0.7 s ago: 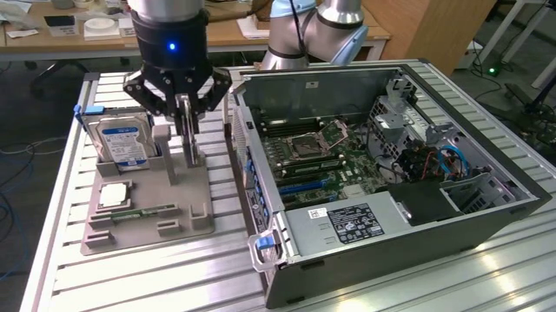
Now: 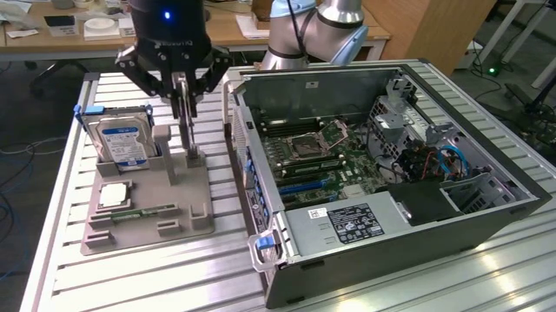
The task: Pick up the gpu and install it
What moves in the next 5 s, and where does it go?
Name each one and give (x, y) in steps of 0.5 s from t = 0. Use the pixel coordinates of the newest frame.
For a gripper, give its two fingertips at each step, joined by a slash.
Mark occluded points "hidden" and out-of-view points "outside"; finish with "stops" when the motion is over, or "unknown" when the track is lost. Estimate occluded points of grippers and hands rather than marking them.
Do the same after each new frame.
graphics card: (185, 115) (183, 102) (189, 96) (199, 95) (217, 94) (234, 93) (249, 92) (264, 91) (278, 90) (292, 89) (305, 88)
gripper: (192, 114)/(178, 115) (190, 101)/(176, 102) (192, 101)/(178, 102) (207, 100)/(193, 100) (223, 99)/(210, 99) (239, 97)/(226, 98) (254, 97)/(241, 97) (268, 96)/(255, 96) (281, 95)/(269, 96) (295, 94)/(283, 95) (306, 93)/(294, 94)

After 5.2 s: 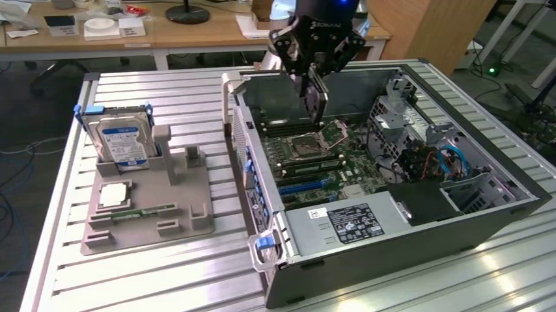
graphics card: (312, 88) (323, 88) (335, 87) (346, 86) (359, 86) stops
gripper: (310, 93)/(299, 94) (322, 92)/(311, 93) (333, 91)/(323, 92) (345, 91)/(334, 91) (356, 90)/(346, 91) stops

